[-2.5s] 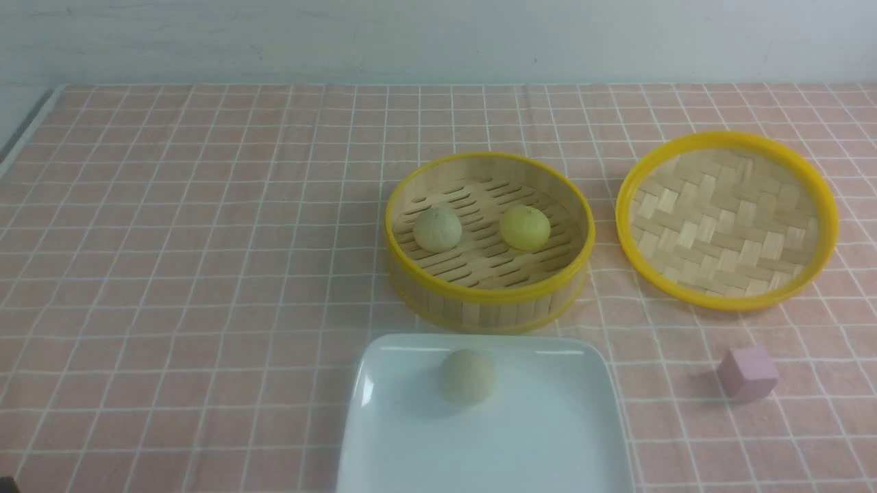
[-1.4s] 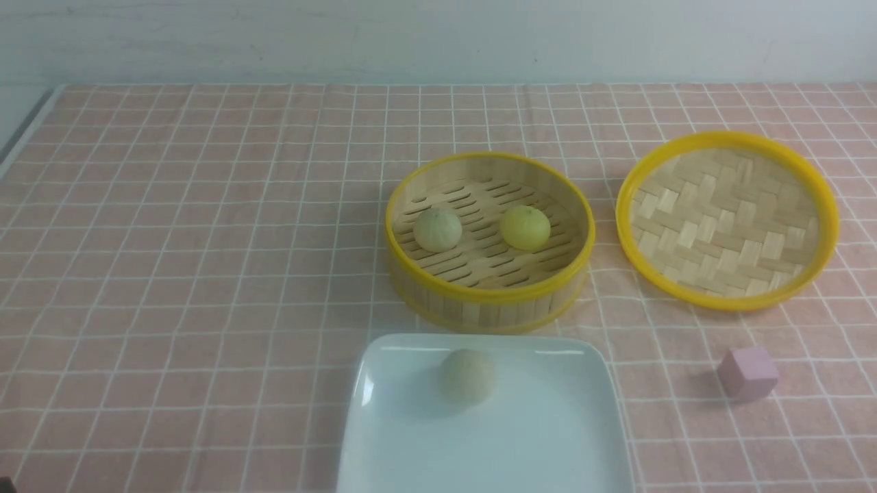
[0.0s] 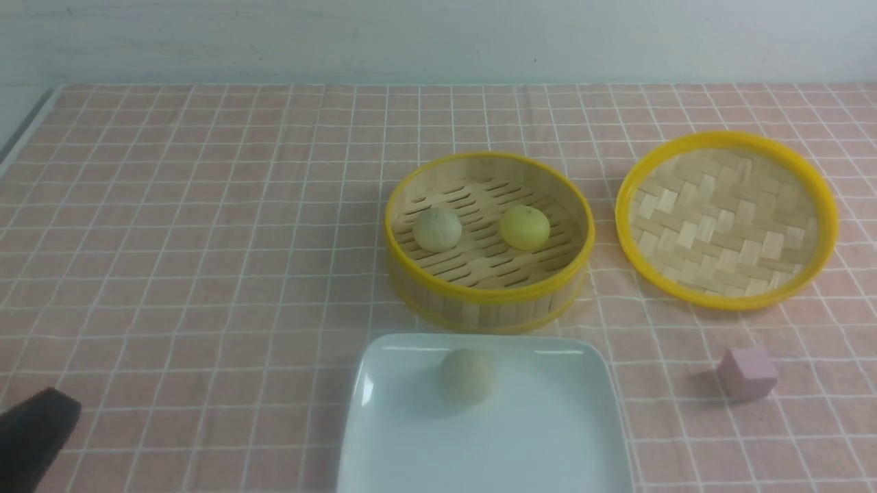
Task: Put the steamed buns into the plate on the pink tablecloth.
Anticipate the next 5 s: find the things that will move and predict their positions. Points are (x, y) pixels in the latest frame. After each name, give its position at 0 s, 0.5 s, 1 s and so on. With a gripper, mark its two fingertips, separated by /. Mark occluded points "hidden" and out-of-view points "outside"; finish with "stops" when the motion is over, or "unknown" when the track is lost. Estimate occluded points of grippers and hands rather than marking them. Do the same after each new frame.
yellow steamed bun: (525, 227) (525, 227) (525, 227) (525, 227) (545, 232) (566, 301) (555, 395) stops
white steamed bun: (437, 229) (437, 229) (437, 229) (437, 229) (437, 229) (437, 229) (437, 229) (437, 229) (436, 223) (430, 193) (423, 163)
robot's left gripper: (59, 406)/(59, 405) (152, 481)/(152, 481) (166, 454)/(168, 454) (160, 449)/(173, 444) (161, 450)/(178, 443) (160, 444)/(178, 436) (158, 429)/(176, 421) (227, 363)/(227, 363) (406, 241)/(422, 239) (431, 214)/(457, 215) (426, 150)/(428, 150)
robot's right gripper: outside (712, 439)/(713, 438) (546, 295)/(551, 293) (506, 200)/(534, 188) (528, 201)/(530, 201) (547, 335)/(551, 333) (532, 347)/(575, 327) (778, 332)/(778, 332) (869, 484)/(870, 484) (846, 467)/(850, 464) (837, 464)/(841, 460)

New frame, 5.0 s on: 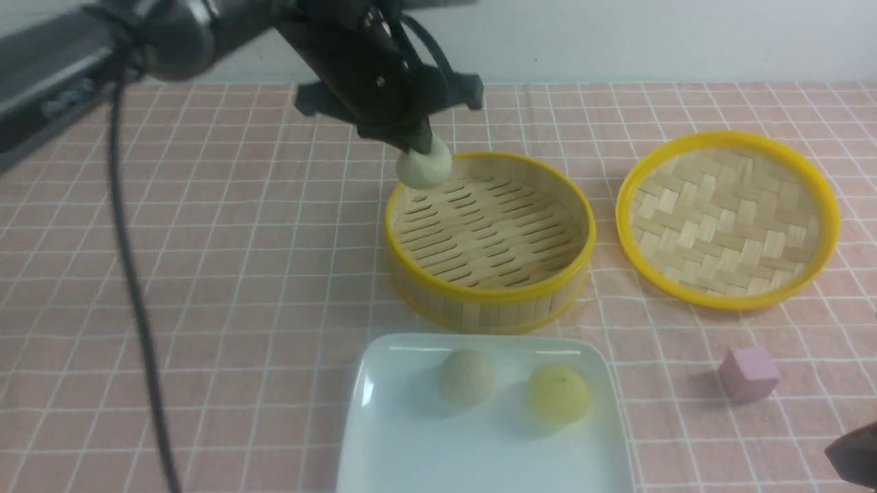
white steamed bun: (423, 163) (423, 294) (422, 426) stops
robot's left gripper: (426, 150)/(428, 150) (380, 364)/(384, 364) (419, 408)/(429, 409) (401, 374)/(445, 379) (390, 384)/(436, 391) (371, 377)/(415, 387) (376, 372)/(407, 380) (374, 292)/(374, 292) (215, 324)/(215, 324) (265, 408)/(267, 408) (257, 448)/(260, 449)
robot's right gripper: (837, 464)/(841, 460) (838, 468)/(844, 463) (846, 483)/(853, 478) outside outside outside outside outside outside stops

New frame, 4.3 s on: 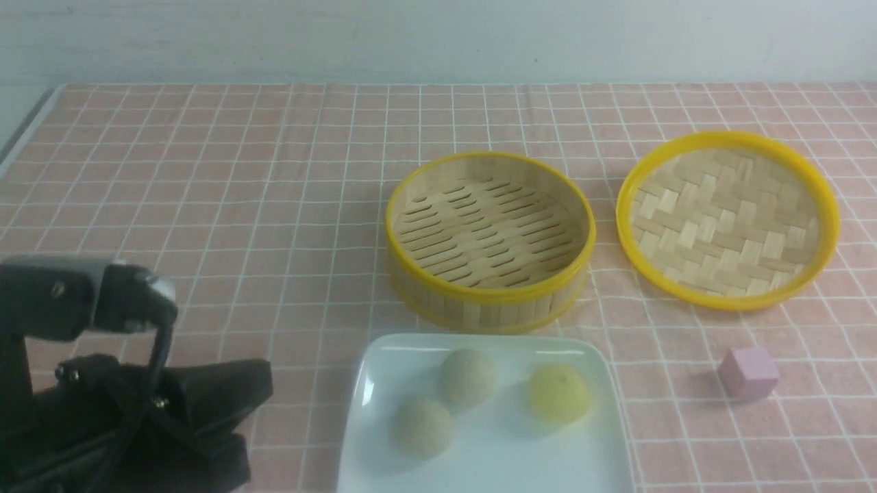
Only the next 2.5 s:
robot's left gripper: (260, 377)/(261, 377) (260, 445)/(263, 446) (162, 438)/(166, 439) (6, 489)/(12, 488) outside outside

